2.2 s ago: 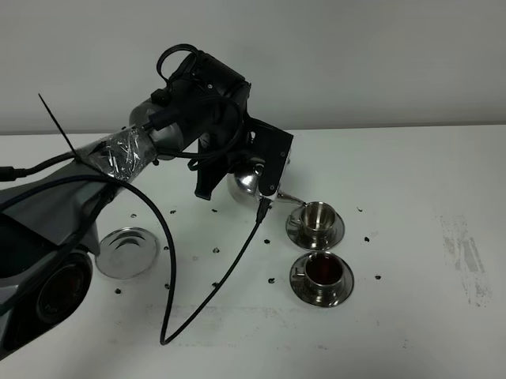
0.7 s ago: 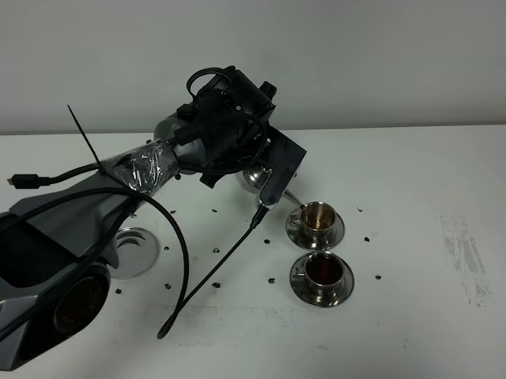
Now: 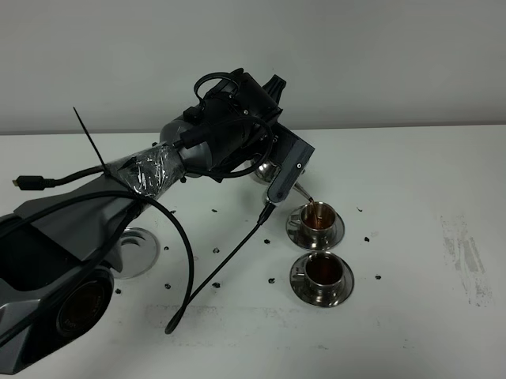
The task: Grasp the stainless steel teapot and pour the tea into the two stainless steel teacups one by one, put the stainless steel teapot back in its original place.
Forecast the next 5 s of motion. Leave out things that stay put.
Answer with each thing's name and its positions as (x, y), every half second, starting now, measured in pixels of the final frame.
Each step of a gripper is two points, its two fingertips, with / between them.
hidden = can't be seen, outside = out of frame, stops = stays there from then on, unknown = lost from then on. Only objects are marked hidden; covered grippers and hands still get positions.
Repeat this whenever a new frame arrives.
stainless steel teapot: (272, 161) (275, 159) (281, 158) (279, 158) (277, 158) (279, 158) (280, 157) (283, 157) (284, 158) (278, 160) (275, 159)
black robot gripper: (243, 146)/(246, 138) (246, 144)/(249, 136) (253, 141)/(256, 133) (253, 140)/(257, 132) (253, 138)/(258, 130) (255, 137)/(259, 129) (256, 136)/(261, 128) (259, 135)/(264, 127) (259, 137)/(264, 129) (248, 146)/(251, 138) (240, 153)/(244, 145)

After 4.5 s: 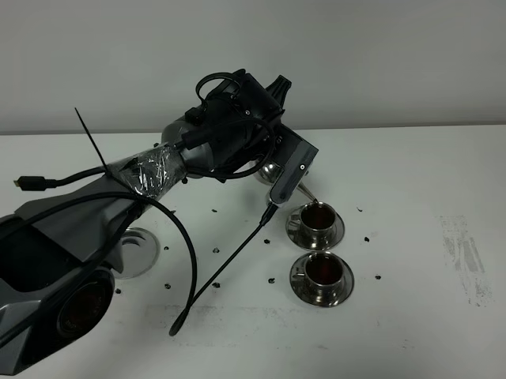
stainless steel teapot: (277, 160) (274, 160) (257, 186) (244, 210) (245, 232) (217, 214) (155, 210) (123, 223) (127, 236) (124, 236) (118, 236)
black robot gripper: (247, 146)/(251, 138) (240, 155)/(243, 147) (224, 191)/(224, 182) (214, 223)/(212, 213) (217, 246)/(214, 236) (189, 231)/(185, 222) (126, 232)/(118, 224) (94, 246)/(85, 239) (99, 257)/(90, 250) (96, 258)/(88, 251) (91, 258)/(82, 251)

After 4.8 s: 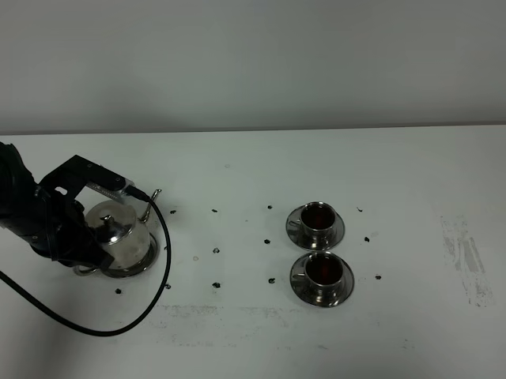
black robot gripper: (91, 257)/(82, 250) (92, 259)/(83, 252) (92, 260)/(83, 253) (89, 255)/(80, 245) (81, 241)/(74, 225) (43, 214)/(43, 182) outside outside outside outside outside

